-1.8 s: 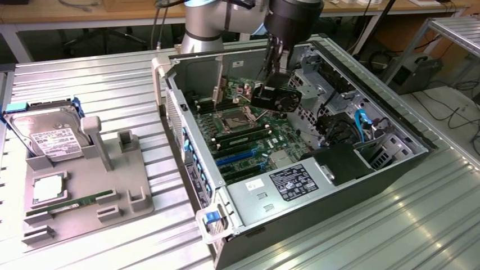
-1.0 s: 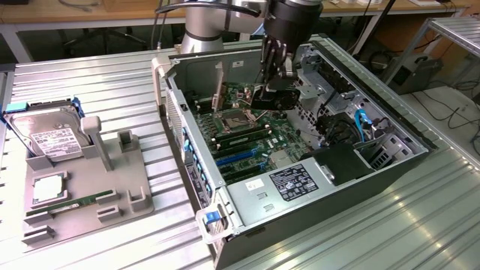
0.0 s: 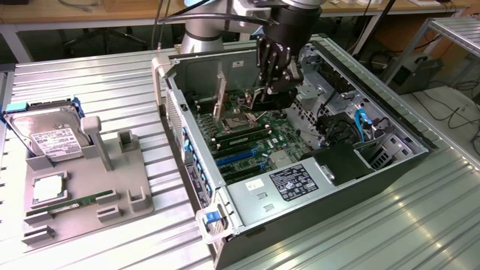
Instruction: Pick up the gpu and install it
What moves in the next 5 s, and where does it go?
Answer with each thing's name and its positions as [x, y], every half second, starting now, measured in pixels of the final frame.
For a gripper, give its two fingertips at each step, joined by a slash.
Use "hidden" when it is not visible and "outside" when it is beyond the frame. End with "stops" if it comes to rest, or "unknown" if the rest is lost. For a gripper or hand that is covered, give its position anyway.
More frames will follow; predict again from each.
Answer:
black graphics card: [255, 100] [252, 109] [250, 118] [247, 127] [246, 131] [243, 133] [240, 136] [239, 140] [239, 143] [239, 145] [238, 147]
black robot gripper: [278, 92]/[272, 87] [273, 103]/[267, 98] [267, 113]/[262, 108] [261, 124]/[257, 119] [259, 130]/[255, 124] [257, 132]/[253, 127] [254, 135]/[251, 130] [253, 139]/[250, 133] [254, 142]/[250, 137] [253, 145]/[250, 139] [252, 147]/[248, 142]

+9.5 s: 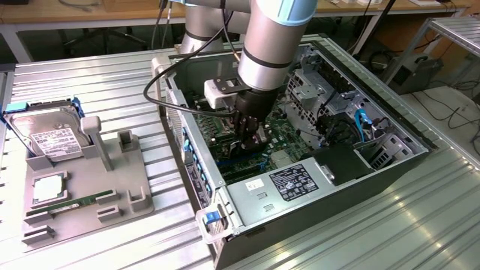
black robot gripper: [250, 151]/[246, 146] [251, 148]/[244, 140] [253, 146]/[243, 135] [254, 144]/[241, 129] [253, 137]/[242, 125] [251, 133]/[243, 125] [248, 132]/[245, 128] [247, 134]/[244, 130] [246, 135]/[243, 132] stops

